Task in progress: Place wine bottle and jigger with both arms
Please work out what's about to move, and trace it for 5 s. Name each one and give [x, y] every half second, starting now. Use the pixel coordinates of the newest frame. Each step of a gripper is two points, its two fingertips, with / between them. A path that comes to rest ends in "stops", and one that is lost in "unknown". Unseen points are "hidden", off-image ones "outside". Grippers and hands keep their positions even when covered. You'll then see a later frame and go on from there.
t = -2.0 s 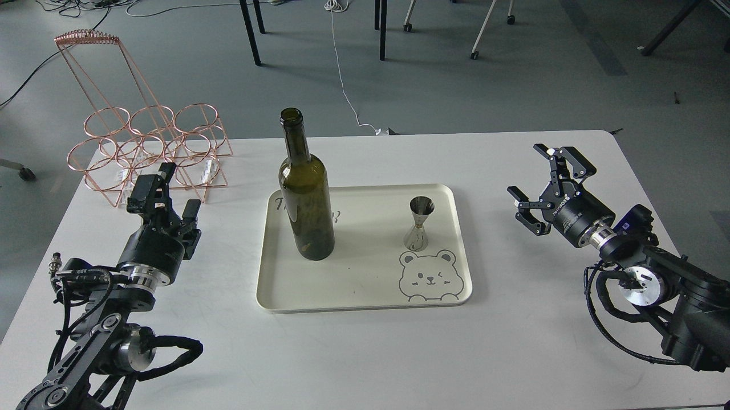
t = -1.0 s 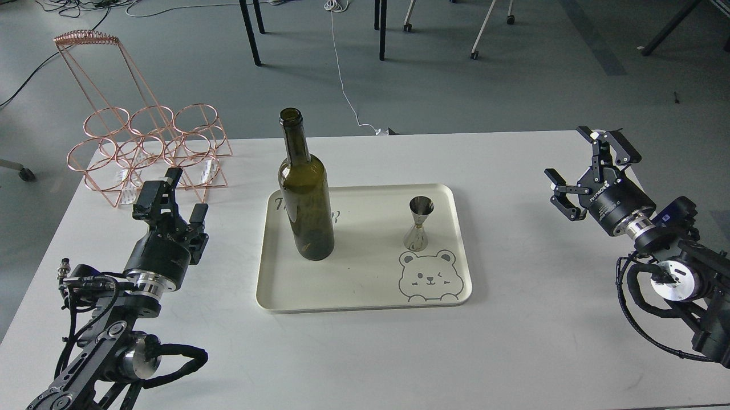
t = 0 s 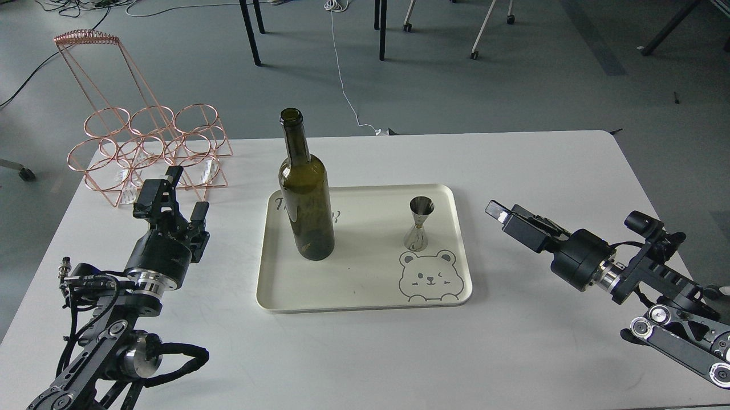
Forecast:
steel jigger: [419, 223] [419, 223] [419, 223] [419, 223] [419, 223] [418, 222] [438, 193] [530, 159] [578, 198] [575, 209] [574, 212]
robot's right gripper: [490, 207]/[512, 209] [440, 238]/[469, 219] [419, 232]/[445, 211] [407, 229]/[427, 213] [402, 226]/[414, 215] [404, 224]/[410, 219] [421, 196]/[427, 192] [520, 153]/[527, 151] [566, 193]/[575, 192] [561, 205]/[573, 203] [553, 210]/[588, 202]

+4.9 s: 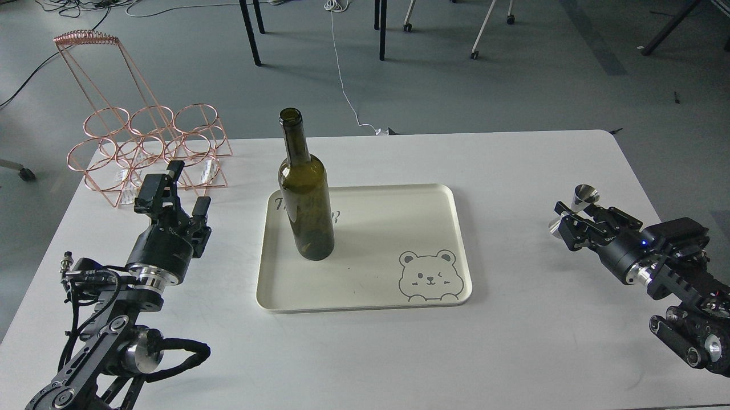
robot's left gripper: [174, 164]/[203, 197] [175, 165]/[204, 197] [175, 165]/[204, 197] [164, 158]/[196, 189] [138, 135]/[173, 166] [218, 143]/[193, 141] [261, 145]/[225, 116] [309, 162]/[277, 125] [316, 153]/[284, 119] [336, 159]/[308, 129] [336, 152]/[316, 132]
robot's right gripper: [555, 208]/[583, 202] [567, 216]/[604, 206] [620, 186]/[657, 185] [558, 84]/[543, 126] [512, 137]/[483, 179] [526, 150]/[497, 190] [525, 152]/[498, 192] [522, 157]/[496, 197] [521, 159]/[495, 199] [518, 159]/[492, 199] [514, 160]/[488, 200]

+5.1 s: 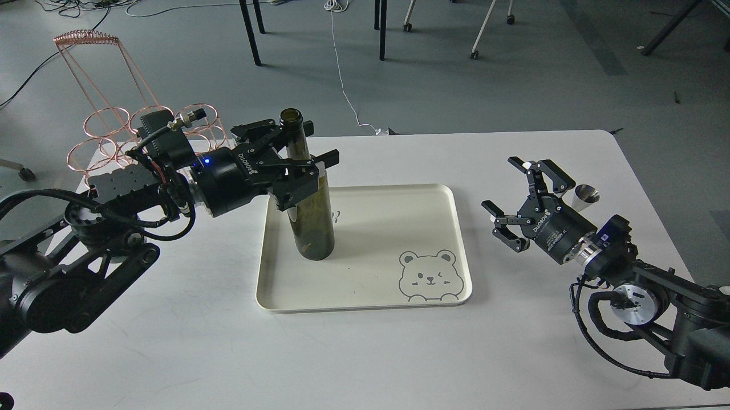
dark green wine bottle: [306, 194] [311, 186] [314, 158] [220, 54] [163, 61] [168, 65] [164, 72] [165, 79] [162, 80] [159, 80] [159, 85]
robot's left gripper: [334, 150]/[319, 134] [332, 145]/[325, 138] [330, 79]/[323, 72] outside outside outside outside outside [152, 3]/[141, 0] stops

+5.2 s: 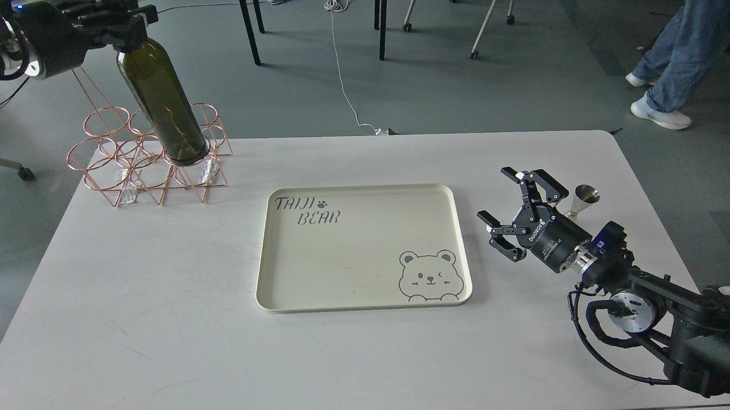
dark green wine bottle: [159, 88] [163, 98] [167, 104] [172, 113] [177, 121] [178, 127] [179, 132] stops
robot's left gripper: [148, 8]/[138, 5] [159, 20]/[147, 17] [160, 30]/[147, 26] [167, 42]/[153, 39] [176, 54]/[162, 51] [172, 62]/[159, 59] [174, 64]/[154, 61] [178, 67]/[141, 61] [176, 47]/[134, 39] outside outside
robot's right gripper: [506, 171]/[483, 211] [506, 171]/[483, 211] [507, 172]/[483, 212] [507, 172]/[483, 212] [506, 173]/[483, 213] [506, 177]/[483, 217] [506, 178]/[483, 218] [506, 178]/[483, 218] [505, 178]/[482, 218] [504, 177]/[480, 217] [502, 156]/[474, 195]

